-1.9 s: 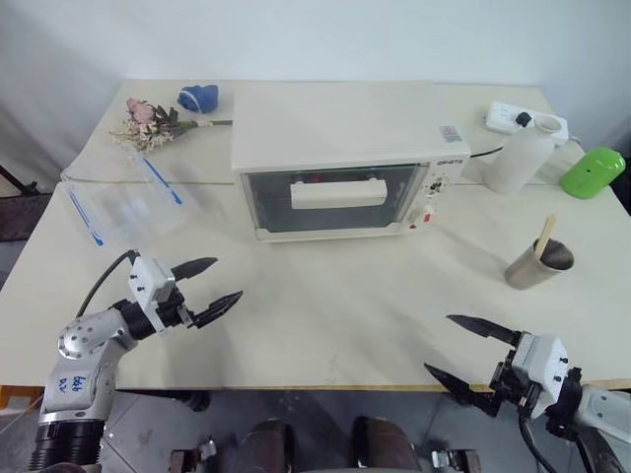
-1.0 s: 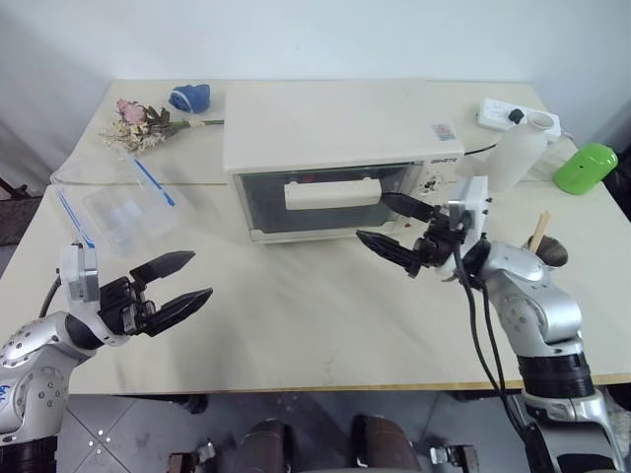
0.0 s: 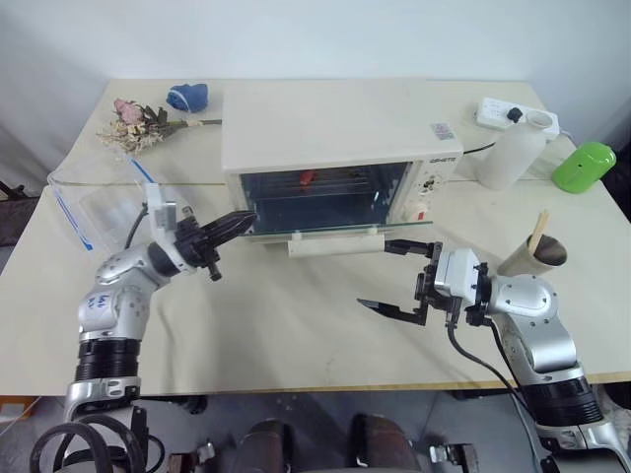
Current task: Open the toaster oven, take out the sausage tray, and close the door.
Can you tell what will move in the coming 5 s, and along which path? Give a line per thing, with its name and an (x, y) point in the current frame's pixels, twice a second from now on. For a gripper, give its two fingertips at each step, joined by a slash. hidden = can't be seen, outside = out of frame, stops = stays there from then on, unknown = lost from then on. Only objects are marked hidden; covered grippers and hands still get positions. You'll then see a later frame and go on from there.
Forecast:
glass toaster oven door with white handle: (327, 232) (325, 249) (323, 266) (315, 274) stops
ridged metal baking tray: (314, 177) (313, 177) (312, 177) (304, 176) (306, 176) (302, 176) (310, 206) (318, 236) (320, 259) (322, 247) (315, 246)
straight red sausage: hidden hidden hidden hidden hidden hidden hidden (282, 224) (279, 238) (282, 227) (271, 226)
curved split red sausage: (309, 171) (308, 171) (307, 171) (299, 170) (301, 170) (297, 170) (305, 200) (312, 230) (314, 254) (317, 242) (308, 239)
left gripper: (252, 212)/(256, 217) (255, 235)/(260, 243) (258, 258)/(265, 270) (237, 260)/(255, 283) (222, 243)/(252, 275) (248, 200)/(273, 234) (241, 209)/(264, 237) (234, 219)/(255, 240) (244, 248)/(255, 255) (219, 264)/(226, 266) (247, 252)/(254, 254)
right gripper: (372, 244)/(357, 300) (374, 227)/(354, 279) (377, 210)/(351, 258) (350, 186)/(328, 223) (330, 179)/(326, 198) (324, 180)/(323, 192) (332, 216)/(333, 226) (340, 252)/(342, 260) (342, 276)/(345, 282) (345, 264)/(348, 271) (338, 262)/(341, 269)

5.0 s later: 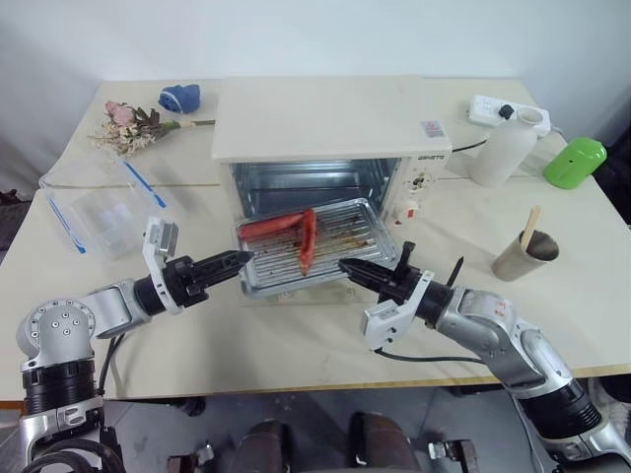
glass toaster oven door with white handle: (314, 269) (315, 269) (315, 269) (316, 269) (318, 269) (321, 257) (323, 217) (324, 195) (329, 194) (346, 195) (332, 194)
ridged metal baking tray: (315, 246) (308, 247) (297, 253) (241, 280) (169, 291) (132, 291) (136, 301) (196, 313) (290, 301) (337, 294) (326, 298)
straight red sausage: (271, 226) (265, 224) (257, 235) (199, 274) (125, 307) (86, 320) (86, 328) (144, 318) (248, 282) (305, 268) (297, 274)
curved split red sausage: (308, 239) (303, 239) (295, 246) (240, 269) (167, 283) (131, 287) (133, 295) (193, 304) (286, 293) (333, 289) (323, 293)
left gripper: (247, 252)/(254, 254) (267, 250)/(268, 254) (268, 256)/(266, 260) (217, 288)/(216, 294) (155, 311)/(156, 317) (123, 318)/(125, 324) (125, 326)/(127, 332) (174, 327)/(174, 333) (261, 301)/(259, 305) (308, 289)/(305, 292) (299, 294)/(297, 298)
right gripper: (338, 262)/(341, 269) (335, 261)/(338, 268) (340, 262)/(338, 287) (391, 266)/(386, 293) (402, 277)/(399, 289) (389, 269)/(389, 273) (395, 227)/(394, 233) (428, 236)/(416, 270) (470, 276)/(447, 322) (489, 295)/(459, 343) (486, 289)/(456, 337)

